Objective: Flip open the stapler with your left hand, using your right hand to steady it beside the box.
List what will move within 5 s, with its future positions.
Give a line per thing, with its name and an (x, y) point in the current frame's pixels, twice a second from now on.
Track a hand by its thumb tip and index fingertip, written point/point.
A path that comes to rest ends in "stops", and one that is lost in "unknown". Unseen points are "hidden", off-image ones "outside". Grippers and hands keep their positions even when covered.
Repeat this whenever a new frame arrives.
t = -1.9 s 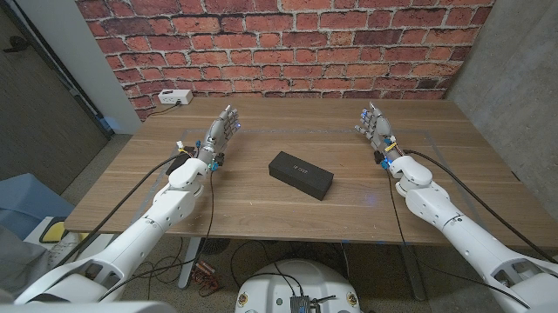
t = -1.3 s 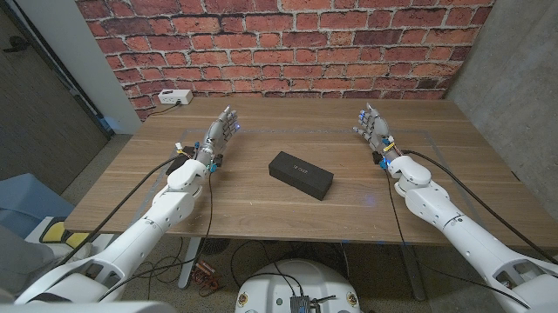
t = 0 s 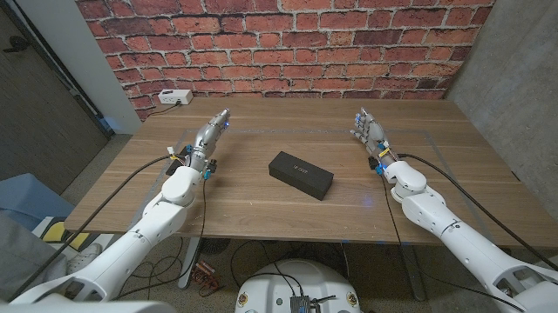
left robot hand: (228, 110)/(228, 113) (233, 113)/(229, 110) (230, 114)/(222, 110) (232, 116)/(218, 109) (232, 119)/(215, 110) (230, 122)/(211, 111) (228, 125)/(208, 114) (228, 129)/(206, 118) (224, 131)/(201, 120) (219, 132)/(194, 121) (214, 134)/(187, 123)

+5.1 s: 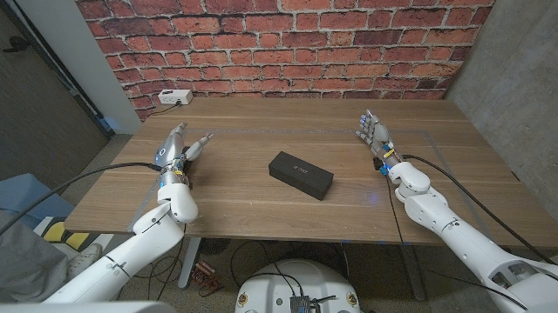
left robot hand: (213, 134)/(187, 123) (208, 133)/(181, 124) (204, 136)/(180, 126) (201, 139)/(177, 131) (198, 143)/(175, 135) (197, 146)/(173, 139) (196, 149)/(172, 143) (195, 151)/(170, 146) (193, 152)/(169, 149) (192, 154)/(167, 153) (191, 157)/(167, 156)

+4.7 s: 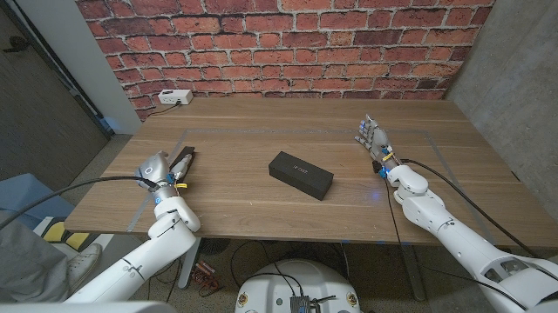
robot's left hand: (177, 155) (176, 158) (178, 162) (180, 165) (180, 166) (179, 168) (181, 171) (181, 170) (180, 168) stops

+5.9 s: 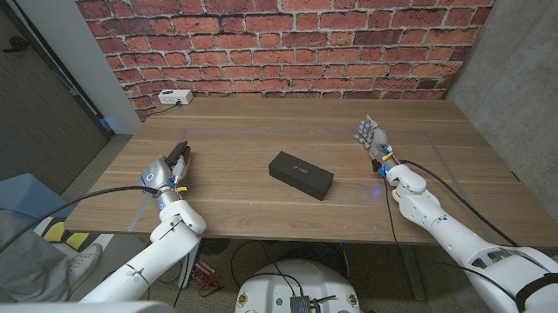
black stapler: (177, 156) (179, 149) (185, 144) (195, 141) (204, 136) (216, 132) (226, 130) (236, 125) (248, 121) (259, 118) (265, 117)
left robot hand: (182, 156)/(167, 157) (183, 150)/(167, 152) (188, 145)/(170, 148) (197, 141)/(179, 143) (206, 134)/(189, 138) (217, 129)/(201, 134) (227, 126)/(212, 131) (237, 122)/(222, 127) (248, 117)/(235, 123) (258, 115)/(247, 121) (263, 115)/(255, 120)

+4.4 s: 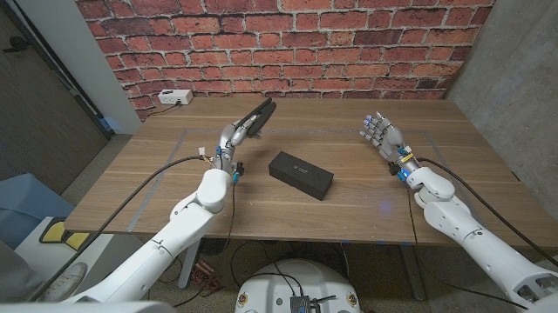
black stapler: (257, 118) (264, 117) (270, 116) (273, 114) (273, 109) (273, 106) (275, 104) (277, 105) (279, 106) (282, 105) (286, 107)
left robot hand: (256, 116)/(246, 121) (262, 115)/(254, 120) (268, 115)/(261, 120) (270, 112)/(264, 118) (268, 107)/(266, 114) (267, 105)/(267, 113) (270, 104)/(270, 112) (271, 104)/(273, 112) (273, 105)/(275, 113) (276, 104)/(278, 112) (280, 105)/(282, 114)
right robot hand: (378, 112)/(368, 117) (378, 113)/(369, 117) (378, 113)/(369, 116) (376, 113)/(368, 116) (375, 114)/(367, 116) (370, 112)/(364, 111) (364, 112)/(360, 108) (359, 114)/(357, 105) (352, 118)/(350, 104) (346, 122)/(345, 102) (340, 126)/(341, 101)

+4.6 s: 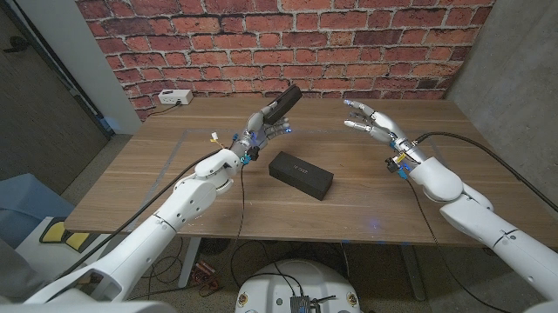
black stapler: (282, 105) (287, 107) (291, 110) (294, 112) (298, 113) (301, 116) (304, 118) (307, 119) (310, 120) (313, 122) (315, 123)
left robot hand: (276, 103)/(279, 112) (281, 106)/(283, 114) (285, 108)/(287, 117) (288, 110)/(291, 119) (292, 111)/(295, 120) (295, 114)/(297, 123) (298, 116)/(301, 125) (302, 116)/(304, 126) (305, 117)/(307, 127) (308, 118)/(309, 128) (310, 120)/(311, 129)
right robot hand: (345, 123)/(344, 102) (338, 127)/(340, 101) (333, 130)/(335, 99) (330, 131)/(332, 97) (327, 131)/(328, 98) (323, 130)/(323, 96) (323, 129)/(320, 99) (322, 130)/(317, 101) (322, 130)/(315, 104) (322, 130)/(313, 107) (322, 131)/(311, 110)

